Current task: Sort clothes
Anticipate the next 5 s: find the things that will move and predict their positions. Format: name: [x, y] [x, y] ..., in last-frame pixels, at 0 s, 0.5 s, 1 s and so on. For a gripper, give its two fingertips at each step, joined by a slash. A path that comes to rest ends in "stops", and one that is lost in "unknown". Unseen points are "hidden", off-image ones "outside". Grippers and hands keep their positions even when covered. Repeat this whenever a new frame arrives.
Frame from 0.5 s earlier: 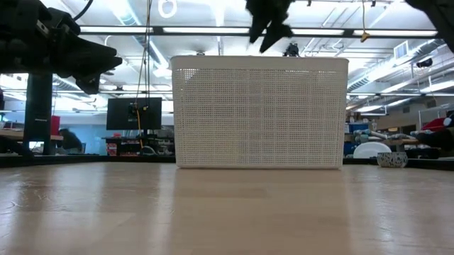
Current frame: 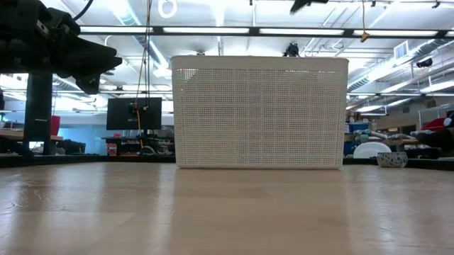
right gripper: [294, 1]/[291, 13] [315, 17]/[309, 34] [336, 34]/[326, 55] [356, 49]/[342, 74] [364, 61]/[348, 81] [354, 80]/[346, 94] [345, 92]/[343, 101] stops

